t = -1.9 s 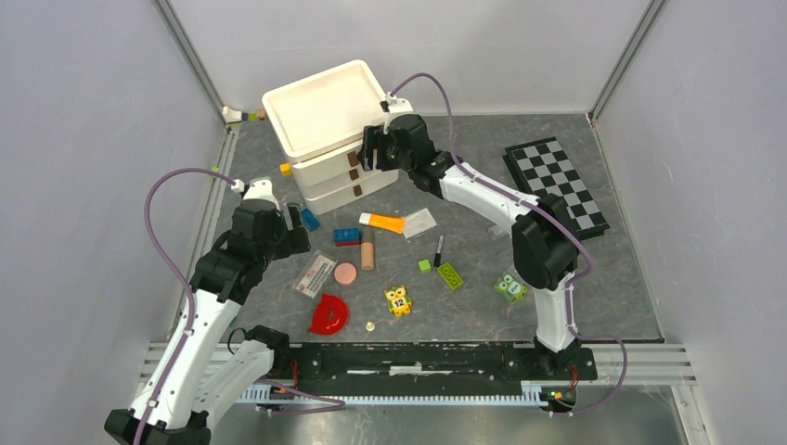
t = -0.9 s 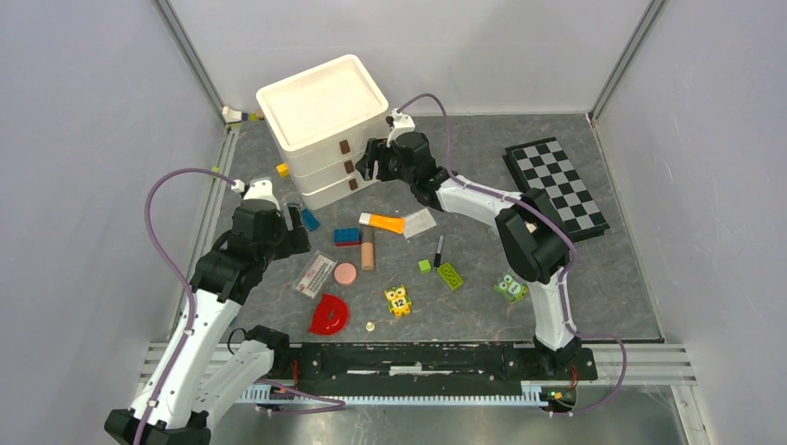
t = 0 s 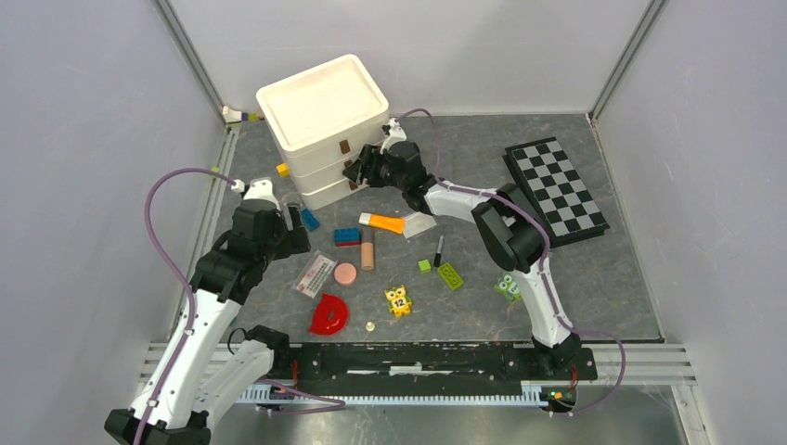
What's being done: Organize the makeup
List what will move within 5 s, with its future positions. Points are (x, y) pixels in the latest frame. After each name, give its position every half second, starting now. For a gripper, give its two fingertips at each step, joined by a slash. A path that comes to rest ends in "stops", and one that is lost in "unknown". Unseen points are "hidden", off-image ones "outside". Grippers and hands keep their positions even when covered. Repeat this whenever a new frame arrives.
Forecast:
cream drawer with brown pull tab: (338, 160) (338, 160) (345, 167) (351, 175) stops
black and silver makeup pen: (439, 251) (439, 251) (439, 251) (439, 251) (439, 251) (439, 251) (439, 251) (439, 251) (439, 251) (440, 250) (433, 231)
robot's left gripper: (271, 240)/(305, 234) (271, 240)/(306, 234) (271, 240)/(306, 234) (271, 240)/(306, 234) (271, 240)/(306, 234) (274, 241)/(308, 234) (285, 260)/(315, 247) (288, 255)/(318, 240) (283, 236)/(315, 227) (276, 237)/(309, 230) (275, 239)/(309, 232)
robot's right gripper: (345, 172)/(361, 172) (349, 168)/(352, 168) (362, 173)/(362, 173) (375, 195)/(375, 195) (383, 205)/(387, 204) (407, 219)/(421, 215) (431, 236)/(453, 230) (442, 244)/(466, 238) (434, 246)/(454, 241) (434, 245)/(444, 242) (436, 237)/(440, 237)

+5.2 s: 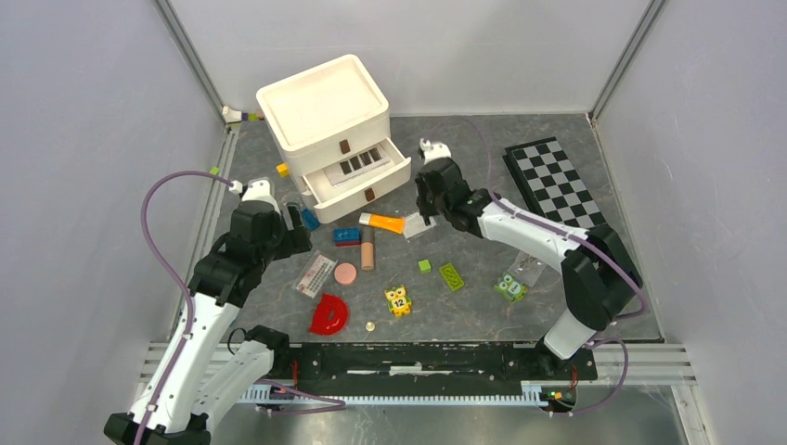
black and silver makeup pen: (424, 210) (384, 157) (376, 155) (377, 158) (377, 160) (376, 161) (375, 163) stops
robot's right gripper: (420, 201)/(423, 201) (382, 145)/(385, 144) (376, 142)/(379, 143) (373, 147)/(386, 148) (374, 140)/(387, 138) (366, 164)/(378, 160) (369, 170)/(377, 164) (371, 173)/(375, 169) (377, 176)/(385, 168) (381, 187)/(395, 176) (373, 203)/(391, 189)

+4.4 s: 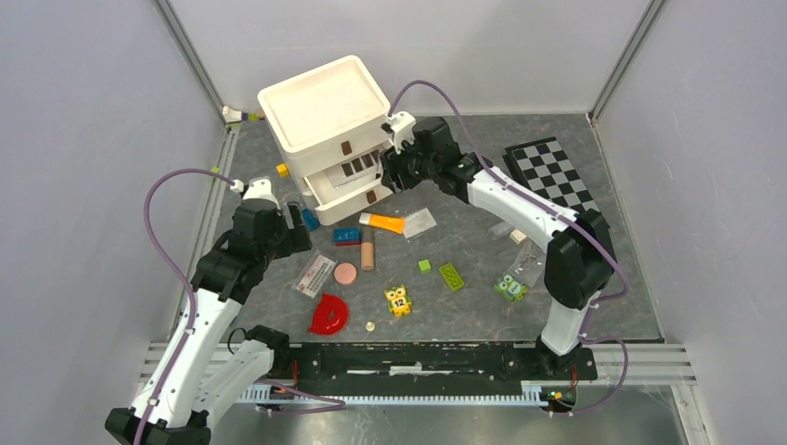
robot's right gripper: (382, 182)/(396, 172) (374, 202)/(393, 187) (367, 205)/(386, 192) (367, 203)/(382, 194) (372, 199)/(374, 198) (373, 202)/(373, 202) (378, 204)/(378, 204) (380, 204)/(380, 204) (379, 210)/(379, 210) (382, 211)/(382, 211) (380, 215)/(393, 208)

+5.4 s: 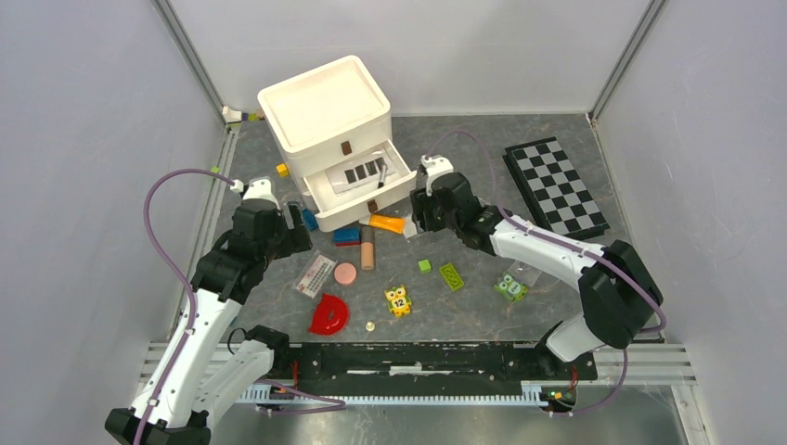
robot's right gripper: (414, 217)/(433, 210) (435, 219)/(456, 215) (432, 220)/(442, 218) (434, 222)/(434, 222) (440, 216)/(440, 216) (447, 200)/(447, 200) (447, 201)/(459, 199) (450, 215)/(468, 213) (447, 222)/(455, 221) (441, 227)/(443, 228) (444, 234)/(444, 234)

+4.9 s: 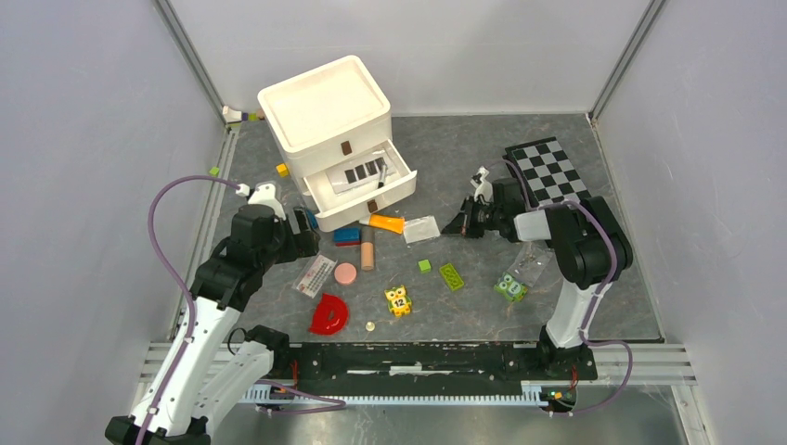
small whitish sachet: (421, 230) (434, 237) (440, 244) (446, 250) (448, 251) (448, 247) (455, 208) (408, 164) (361, 174) (350, 186) (344, 192)
robot's right gripper: (443, 232)/(443, 232) (454, 239)/(454, 239) (461, 261)/(461, 261) (462, 269)/(475, 272) (459, 259)/(470, 268) (462, 260)/(462, 260) (461, 213)/(461, 213) (424, 166)/(424, 166) (371, 179)/(371, 179) (367, 159)/(372, 158) (436, 158)/(445, 157)

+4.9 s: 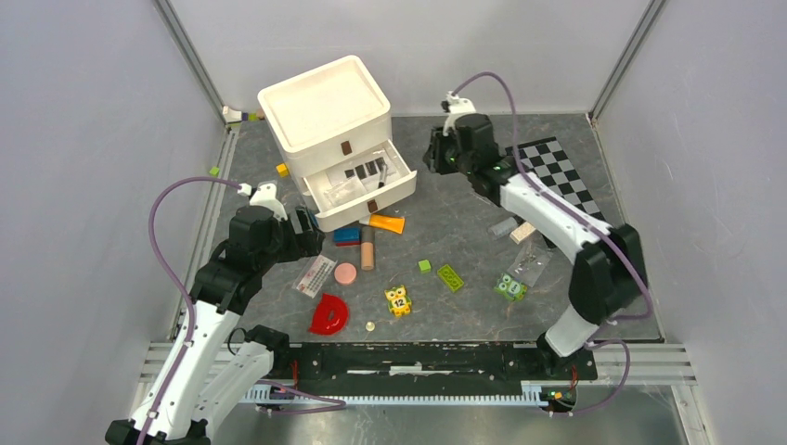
clear plastic packet: (528, 266) (528, 266) (528, 266) (526, 262) (526, 261) (535, 235) (487, 195) (466, 191) (446, 189) (426, 187) (406, 185)
robot's right gripper: (425, 157)/(433, 156) (502, 218)/(520, 220) (533, 267)/(552, 280) (521, 262)/(531, 275) (524, 273)/(524, 273) (548, 236)/(548, 236) (506, 193)/(506, 193) (396, 160)/(396, 160) (369, 148)/(369, 148) (357, 160)/(364, 161) (351, 157)/(363, 158)

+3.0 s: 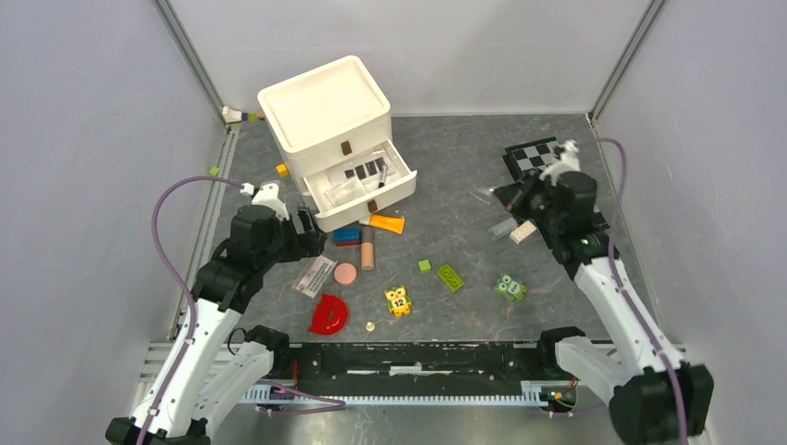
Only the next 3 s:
clear plastic packet: (484, 193) (464, 191) (445, 189) (425, 187) (405, 185) (385, 183) (365, 180)
robot's right gripper: (496, 190)/(496, 190) (391, 157)/(391, 157) (368, 149)/(368, 149) (354, 161)/(363, 163) (353, 156)/(366, 156) (382, 157)/(383, 156) (370, 171)/(370, 171)

